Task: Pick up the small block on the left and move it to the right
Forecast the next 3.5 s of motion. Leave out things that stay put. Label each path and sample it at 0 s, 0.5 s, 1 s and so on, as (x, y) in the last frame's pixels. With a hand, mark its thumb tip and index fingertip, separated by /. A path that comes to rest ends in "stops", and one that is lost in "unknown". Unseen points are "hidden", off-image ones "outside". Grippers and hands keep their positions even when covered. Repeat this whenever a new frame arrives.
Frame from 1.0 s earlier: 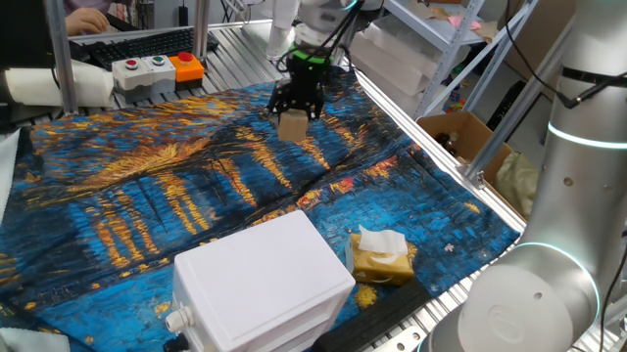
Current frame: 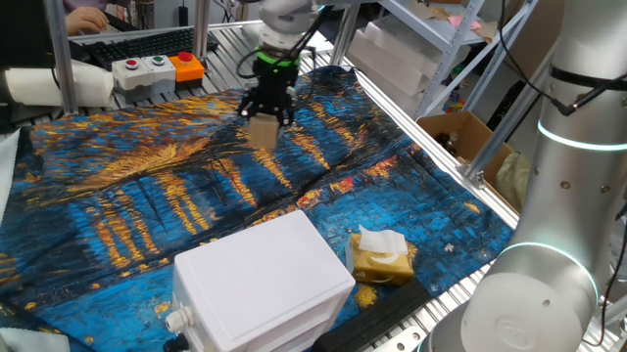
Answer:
small wooden block: (264, 131) (259, 131) (254, 132) (250, 142) (246, 191) stops
human hand: (100, 31)/(107, 26) (100, 31)/(107, 26) (100, 31)/(107, 26) (100, 31)/(107, 26) (101, 31)/(108, 26) (125, 31)/(133, 30) (149, 31)/(157, 33) (168, 31)/(177, 35)

